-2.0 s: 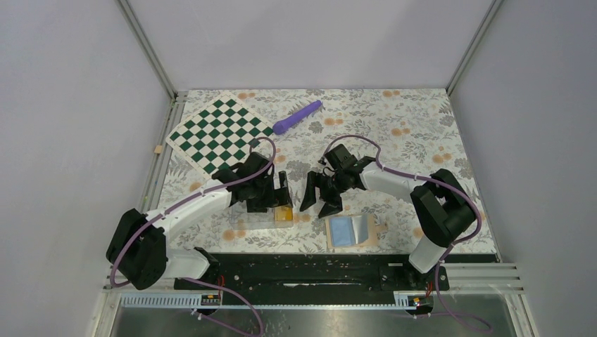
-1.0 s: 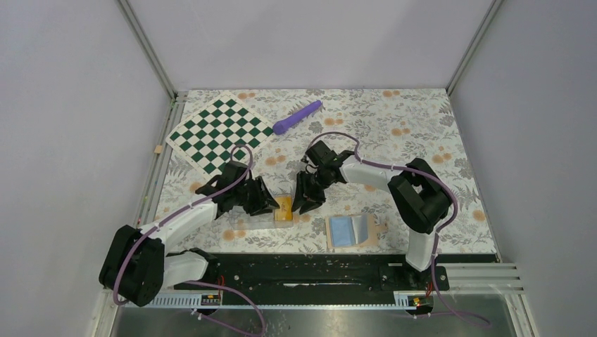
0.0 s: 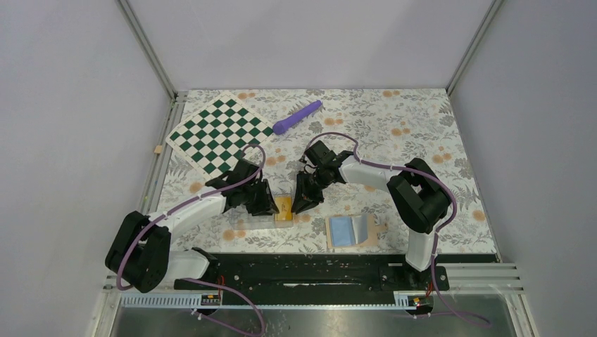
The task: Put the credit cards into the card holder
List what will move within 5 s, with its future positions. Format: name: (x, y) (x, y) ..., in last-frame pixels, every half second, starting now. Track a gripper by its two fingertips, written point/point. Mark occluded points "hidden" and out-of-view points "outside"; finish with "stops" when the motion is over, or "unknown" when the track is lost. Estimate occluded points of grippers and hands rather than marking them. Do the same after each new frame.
gold credit card: (284, 209) (284, 209) (284, 209) (284, 209) (284, 209) (285, 209) (285, 209) (285, 209) (287, 209) (290, 203) (293, 197)
robot's left gripper: (272, 212)/(278, 211) (274, 213)/(277, 212) (275, 212)/(276, 212) (275, 211)/(276, 211) (275, 212)/(277, 212) (276, 212)/(279, 212) (276, 214)/(279, 214) (276, 213)/(279, 214) (283, 209)/(286, 209) (287, 211)/(287, 211) (289, 195)/(289, 195)
robot's right gripper: (292, 212)/(295, 212) (292, 212)/(295, 212) (292, 212)/(295, 212) (292, 212)/(295, 212) (292, 212)/(295, 213) (292, 213)/(295, 213) (292, 213)/(295, 214) (292, 213)/(295, 214) (292, 213)/(295, 214) (293, 213)/(298, 214) (314, 189)/(328, 191)

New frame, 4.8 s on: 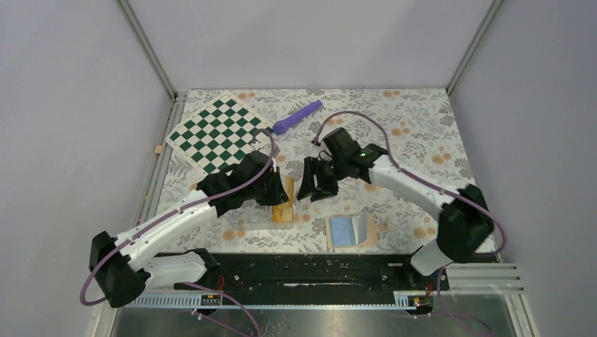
gold credit card: (289, 192) (301, 209) (320, 209) (320, 208) (319, 207) (319, 206) (340, 214) (362, 227) (359, 224) (356, 222) (355, 222)
robot's left gripper: (287, 198)/(288, 198) (301, 215)/(301, 215) (318, 215)/(318, 215) (318, 215)/(318, 215) (316, 216)/(316, 216) (315, 214)/(316, 214) (304, 216)/(316, 214) (316, 226)/(332, 223) (319, 234)/(330, 232) stops
robot's right gripper: (298, 198)/(311, 199) (332, 211)/(342, 214) (329, 212)/(330, 216) (328, 209)/(329, 212) (320, 213)/(320, 216) (319, 211)/(319, 211) (331, 213)/(331, 213) (362, 231)/(362, 231) (359, 227)/(359, 227) stops

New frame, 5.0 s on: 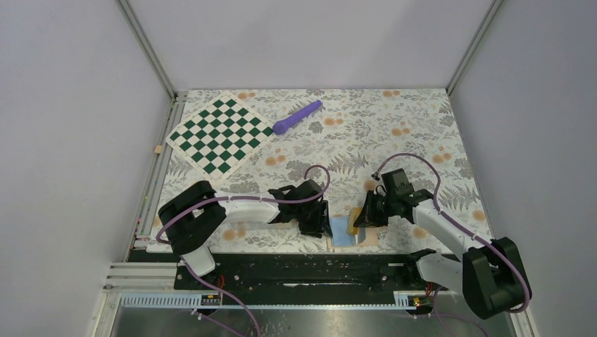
gold credit card: (354, 222) (352, 222) (355, 222) (355, 221) (351, 220) (346, 222) (345, 225) stops
robot's left gripper: (322, 236)/(331, 235) (321, 237)/(328, 237) (323, 236)/(329, 236) (325, 237)/(330, 236) (324, 237)/(328, 237) (317, 237)/(318, 237) stops
robot's right gripper: (355, 225)/(355, 225) (352, 226)/(352, 226) (357, 225)/(357, 225) (359, 224)/(359, 224) (351, 223)/(351, 223) (346, 226)/(346, 226) (345, 227)/(345, 227) (346, 231)/(346, 231) (345, 236)/(345, 236) (344, 236)/(344, 236) (342, 231)/(342, 231)

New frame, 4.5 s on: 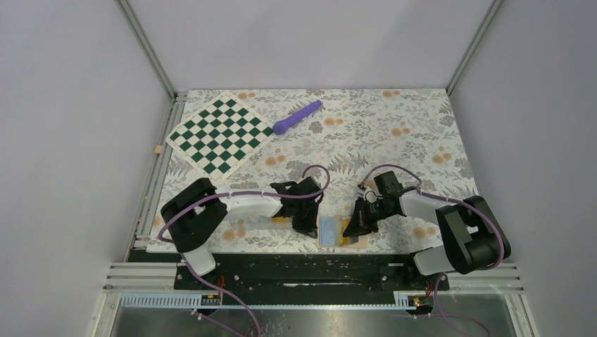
robot's right gripper: (343, 235)/(343, 235) (342, 231)/(342, 231) (344, 227)/(344, 227) (345, 227)/(345, 227) (348, 228)/(348, 228) (347, 232)/(347, 232) (344, 232)/(344, 232) (345, 226)/(354, 229) (349, 230)/(351, 230) (347, 227)/(357, 229) (343, 220)/(353, 224)

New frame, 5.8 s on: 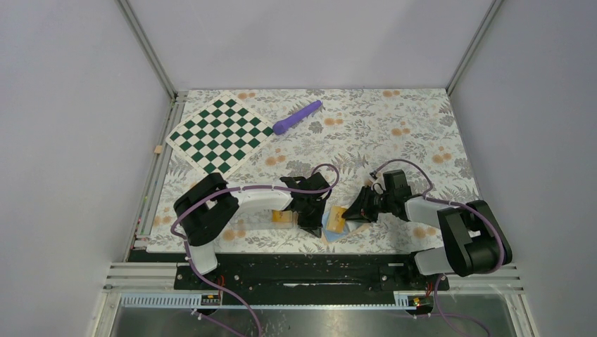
robot's left gripper: (320, 235)/(320, 235) (320, 235)/(320, 235) (320, 235)/(320, 235) (319, 235)/(320, 235) (317, 231)/(324, 232) (320, 234)/(332, 231) (326, 232)/(334, 229) (324, 220)/(331, 219) (321, 226)/(333, 227) (323, 229)/(333, 227) (324, 220)/(332, 218)

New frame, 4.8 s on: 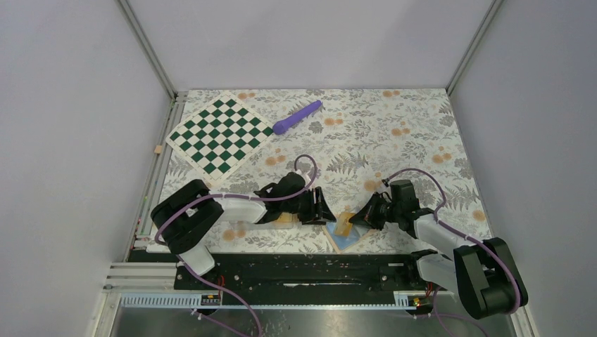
beige card holder with blue sleeves: (347, 231) (349, 230) (350, 230) (351, 230) (349, 226) (348, 225) (343, 223) (340, 222) (340, 222) (338, 223) (338, 229)
robot's left gripper: (326, 221)/(335, 219) (327, 229)/(337, 230) (321, 241)/(334, 247) (320, 240)/(336, 249) (322, 237)/(328, 240) (323, 236)/(325, 237) (314, 222)/(324, 227) (324, 222)/(335, 225) (330, 230)/(339, 234) (323, 228)/(324, 228) (304, 220)/(319, 229)
robot's right gripper: (350, 220)/(350, 220) (351, 220)/(351, 220) (346, 220)/(346, 220) (347, 218)/(347, 218) (347, 216)/(347, 216) (351, 215)/(351, 215) (343, 211)/(343, 211) (344, 210)/(344, 210) (344, 211)/(344, 211) (345, 209)/(345, 209) (340, 214)/(340, 214)

